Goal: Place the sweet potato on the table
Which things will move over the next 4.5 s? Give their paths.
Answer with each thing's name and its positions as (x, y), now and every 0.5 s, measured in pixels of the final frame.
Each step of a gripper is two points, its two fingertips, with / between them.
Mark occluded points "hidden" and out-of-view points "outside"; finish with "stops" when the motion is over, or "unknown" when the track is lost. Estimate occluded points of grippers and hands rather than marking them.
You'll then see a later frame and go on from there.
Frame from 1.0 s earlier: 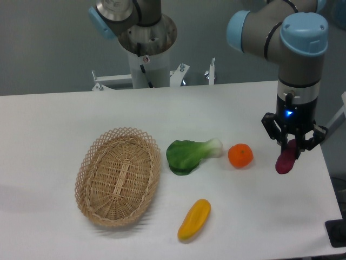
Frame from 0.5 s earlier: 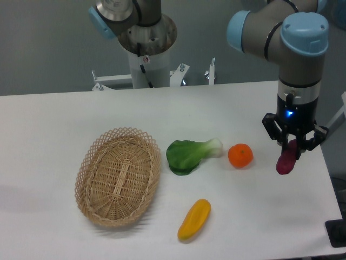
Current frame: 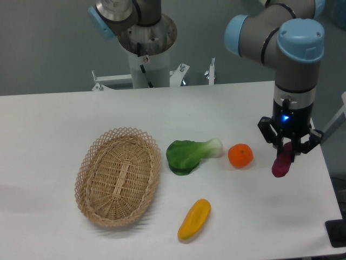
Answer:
purple sweet potato: (283, 160) (272, 179) (255, 197) (245, 199) (241, 198) stops
gripper: (289, 159)/(281, 156) (277, 178)/(269, 176) (259, 196)/(251, 195) (249, 197)/(240, 197) (246, 197)/(236, 196) (244, 196)/(233, 195) (259, 195)/(228, 194) (285, 195)/(249, 195) (313, 157)/(275, 149) (327, 124)/(292, 110)

